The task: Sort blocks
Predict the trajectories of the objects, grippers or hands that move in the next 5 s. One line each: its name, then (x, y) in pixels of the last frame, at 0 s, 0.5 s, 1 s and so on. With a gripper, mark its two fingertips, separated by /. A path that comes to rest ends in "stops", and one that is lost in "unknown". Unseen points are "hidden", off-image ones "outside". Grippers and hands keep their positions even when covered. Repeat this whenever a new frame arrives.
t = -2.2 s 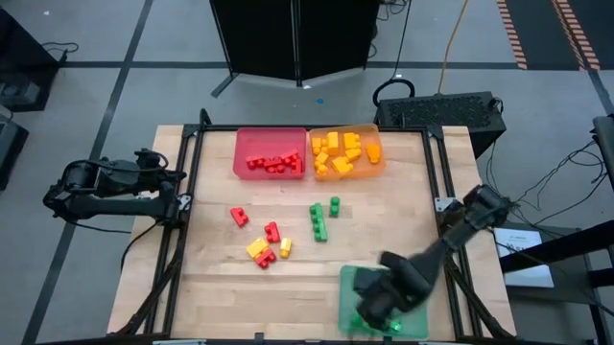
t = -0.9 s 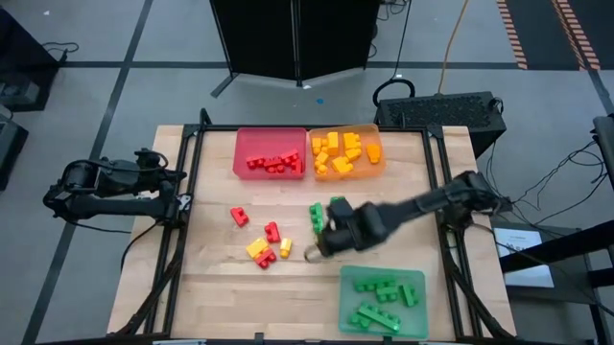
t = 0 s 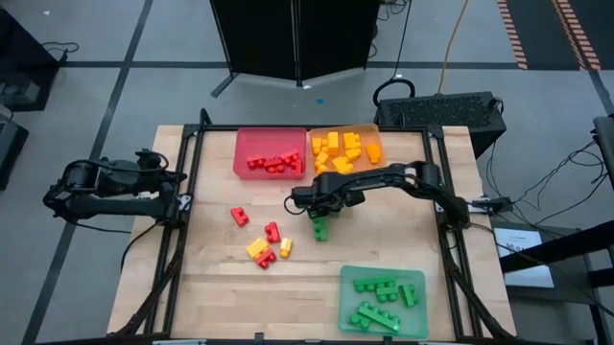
small green block: (335, 206) (333, 207) hidden hidden hidden hidden (373, 304) stops
long green block: (318, 222) (318, 222) (318, 222) (318, 222) (318, 222) (318, 222) (318, 222) (318, 223) (328, 232) (342, 244) hidden
robot's right gripper: (329, 207)/(345, 202) (328, 208)/(334, 206) (326, 216)/(333, 214) (377, 288)/(384, 284) (367, 304)/(386, 292) (313, 268)/(334, 258) (309, 220)/(330, 212) (314, 234)/(328, 228) (314, 231)/(321, 227) (377, 282)/(386, 277) (402, 312)/(411, 309)

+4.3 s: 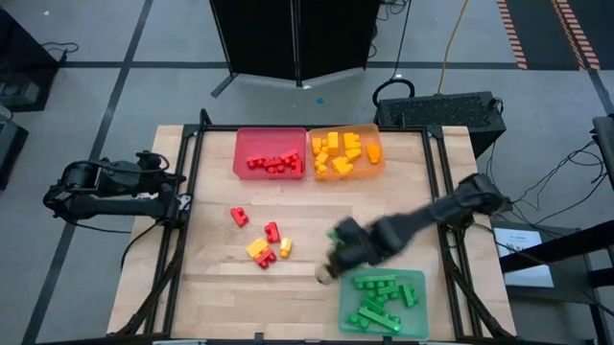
long green block: (342, 244) hidden hidden hidden (400, 313) stops
small yellow block: (285, 247) (285, 247) (285, 247) (285, 247) (285, 247) (285, 248) (290, 248) (299, 247) (308, 246) stops
robot's right gripper: (337, 256)/(345, 251) (402, 307)/(412, 303) (394, 316)/(411, 307) (344, 302)/(362, 290) (286, 250)/(305, 246) (276, 244)/(294, 246) (284, 239)/(300, 243) (307, 242)/(315, 243) (308, 234)/(317, 236) (299, 231)/(305, 231) (300, 237)/(317, 236)

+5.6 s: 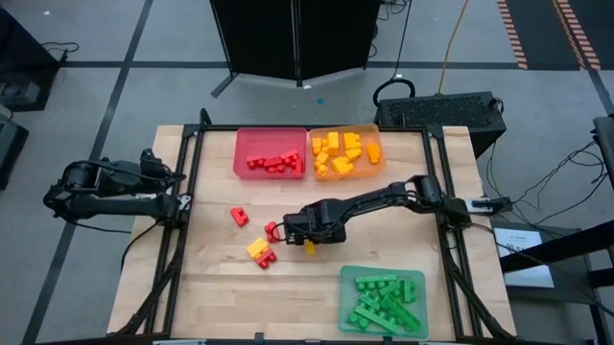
small yellow block: (309, 245) (312, 236) (317, 199) (329, 162) (332, 159) stops
robot's right gripper: (302, 241)/(318, 241) (309, 240)/(316, 239) (313, 180)/(320, 181) (319, 150)/(330, 151) (280, 165)/(296, 168) (262, 219)/(277, 217) (262, 232)/(277, 225) (280, 236)/(292, 231) (286, 231)/(286, 231) (268, 229)/(270, 223) (267, 231)/(268, 209)

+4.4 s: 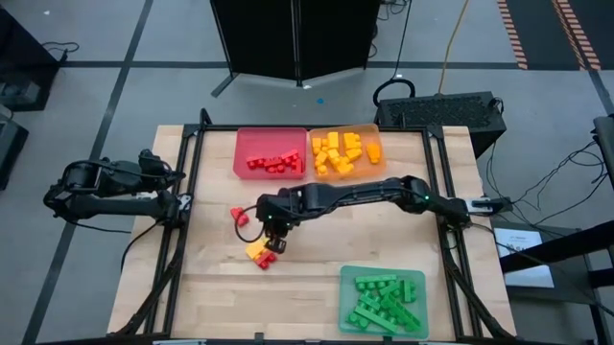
red block: hidden hidden hidden (273, 230) hidden hidden hidden (257, 148) stops
robot's right gripper: (269, 226)/(270, 224) (266, 229)/(268, 207) (271, 236)/(271, 215) (274, 229)/(273, 215) (275, 226)/(277, 217) (255, 163)/(261, 156) (264, 152)/(279, 140) (231, 190)/(245, 174) (229, 211)/(244, 196) (233, 214)/(247, 199) (235, 217)/(247, 201)

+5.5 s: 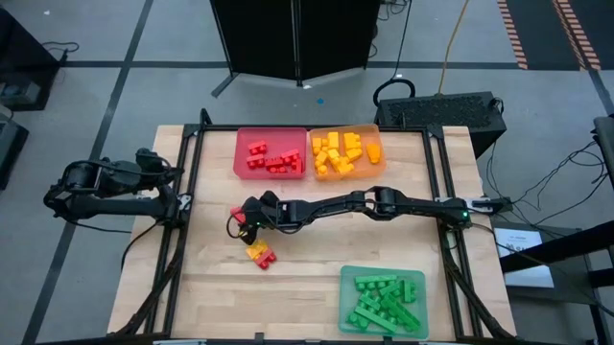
red block: (239, 216) (240, 214) (238, 211) (232, 203) hidden hidden (282, 147) stops
large yellow block: (257, 248) (257, 248) (257, 248) (257, 248) (257, 248) (257, 248) (257, 248) (258, 246) (259, 242) (260, 239) (261, 236)
robot's right gripper: (238, 222)/(249, 206) (239, 216)/(249, 203) (241, 215)/(246, 209) (232, 193)/(238, 187) (265, 156)/(275, 150) (241, 175)/(253, 164) (241, 232)/(244, 211) (256, 244)/(255, 224) (261, 248)/(257, 229) (267, 231)/(275, 214) (257, 225)/(262, 206)

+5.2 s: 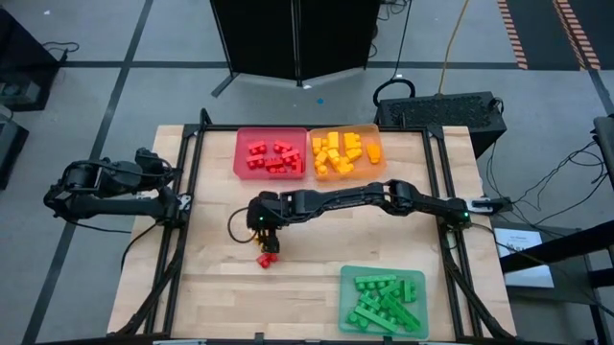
large yellow block: (262, 236) (263, 237) (264, 237) (264, 228) (271, 189) (306, 162) (342, 135) (349, 143) (356, 150) stops
robot's right gripper: (256, 236)/(257, 216) (256, 239)/(252, 219) (260, 243)/(257, 225) (258, 234)/(259, 219) (266, 172)/(275, 158) (323, 154)/(331, 141) (331, 143)/(342, 132) (332, 147)/(345, 134) (277, 215)/(280, 196) (262, 259)/(258, 239) (269, 267)/(264, 250)

